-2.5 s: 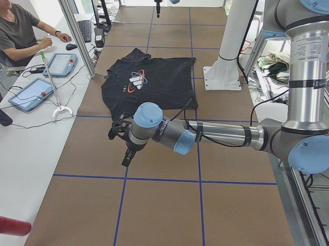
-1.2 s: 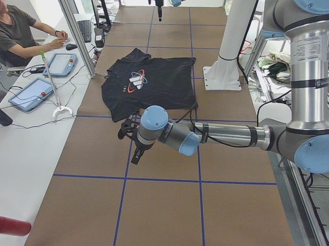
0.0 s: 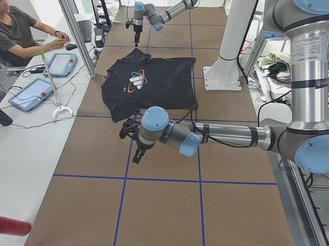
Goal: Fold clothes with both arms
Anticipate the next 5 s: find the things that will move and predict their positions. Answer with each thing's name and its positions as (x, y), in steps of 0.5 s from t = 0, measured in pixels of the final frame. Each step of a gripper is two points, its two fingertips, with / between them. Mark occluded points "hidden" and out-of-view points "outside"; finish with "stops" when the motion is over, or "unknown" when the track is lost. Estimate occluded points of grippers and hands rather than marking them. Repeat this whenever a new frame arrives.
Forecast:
robot's left gripper: (137, 159)/(145, 143) (137, 158)/(146, 142) (137, 158)/(146, 142) (137, 158)/(145, 142) (137, 157)/(145, 141) (136, 156)/(145, 140) (136, 156)/(145, 140) (132, 154)/(141, 138) (122, 135)/(130, 121) (111, 124)/(119, 113) (117, 123)/(122, 113)
robot's right gripper: (137, 46)/(138, 42) (136, 49)/(138, 45) (136, 49)/(137, 47) (135, 47)/(135, 47) (134, 46)/(134, 46) (134, 58)/(134, 58) (132, 65)/(132, 65) (130, 67)/(131, 66) (131, 66)/(134, 63) (142, 57)/(145, 55) (144, 55)/(147, 53)

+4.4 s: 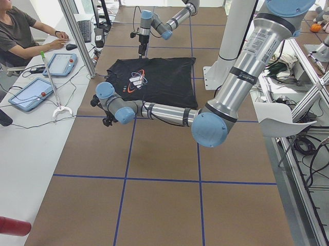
robot's left gripper: (112, 124)/(120, 113) (116, 123)/(121, 113) (116, 125)/(120, 116) (114, 124)/(117, 116) (113, 123)/(116, 117) (114, 123)/(116, 118) (114, 118)/(114, 118) (118, 91)/(118, 91) (121, 81)/(121, 81) (118, 81)/(119, 78) (127, 81)/(128, 70)
robot's right gripper: (141, 58)/(143, 56) (144, 55)/(147, 53) (144, 55)/(147, 53) (147, 52)/(149, 50) (147, 52)/(150, 49) (147, 52)/(150, 49) (147, 52)/(150, 49) (147, 52)/(150, 49) (147, 52)/(150, 49) (147, 52)/(150, 49) (151, 54)/(155, 52)

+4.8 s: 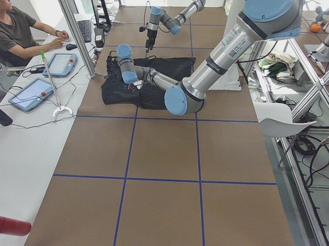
robot's left gripper: (123, 80)/(124, 71) (133, 83)/(134, 71) (134, 84)/(135, 71) (134, 84)/(135, 71) (134, 84)/(135, 72) (134, 85)/(135, 73) (134, 86)/(135, 73) (134, 86)/(135, 73) (134, 86)/(135, 74) (134, 86)/(135, 74) (139, 87)/(139, 74)
robot's right gripper: (148, 52)/(151, 50) (165, 55)/(170, 53) (183, 56)/(187, 53) (189, 58)/(193, 55) (191, 58)/(195, 56) (191, 58)/(194, 56) (192, 58)/(195, 56) (193, 59)/(196, 57) (193, 59)/(195, 58) (194, 58)/(194, 58) (194, 55)/(194, 54)

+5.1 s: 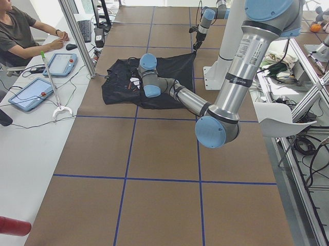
black printed T-shirt: (151, 83) (154, 81) (157, 80) (157, 80) (157, 80) (157, 80) (157, 80) (157, 80) (157, 80) (157, 80) (160, 79)
robot's left gripper: (141, 87)/(141, 74) (167, 91)/(164, 78) (190, 101)/(186, 90) (196, 105)/(193, 95) (199, 105)/(196, 97) (198, 105)/(197, 99) (200, 106)/(197, 99) (200, 105)/(198, 100) (201, 105)/(200, 100) (200, 103)/(200, 103) (201, 101)/(201, 101)
robot's right gripper: (194, 53)/(194, 53) (199, 52)/(199, 52) (200, 51)/(200, 51) stops

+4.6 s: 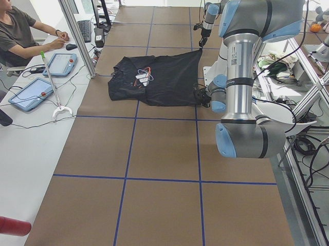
black printed T-shirt: (157, 80) (160, 79) (164, 78) (162, 78) (156, 79) (151, 79) (148, 79) (146, 79) stops
robot's left gripper: (200, 103)/(200, 103) (202, 101)/(202, 100) (212, 90)/(212, 90) (200, 78)/(200, 78) (180, 79)/(180, 78) (157, 85)/(157, 85) (142, 92)/(142, 92) (134, 97)/(134, 97) (130, 101)/(130, 101) (129, 103)/(128, 100) (126, 101)/(124, 93)
robot's right gripper: (200, 50)/(200, 50) (200, 49)/(201, 49) (203, 43)/(203, 43) (197, 37)/(197, 37) (177, 35)/(177, 35) (157, 37)/(157, 37) (144, 42)/(144, 42) (136, 48)/(136, 48) (133, 50)/(134, 50) (131, 51)/(133, 50) (137, 47)/(142, 45)

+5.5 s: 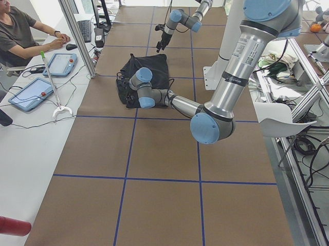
robot's right gripper: (158, 52)/(162, 50) (163, 55)/(168, 53) (165, 56)/(169, 55) (167, 56)/(167, 56) (167, 55)/(167, 55) (169, 51)/(169, 50) (184, 49)/(184, 49) (185, 47)/(186, 47) (171, 50)/(177, 49) (164, 52)/(172, 51) (163, 54)/(170, 53)

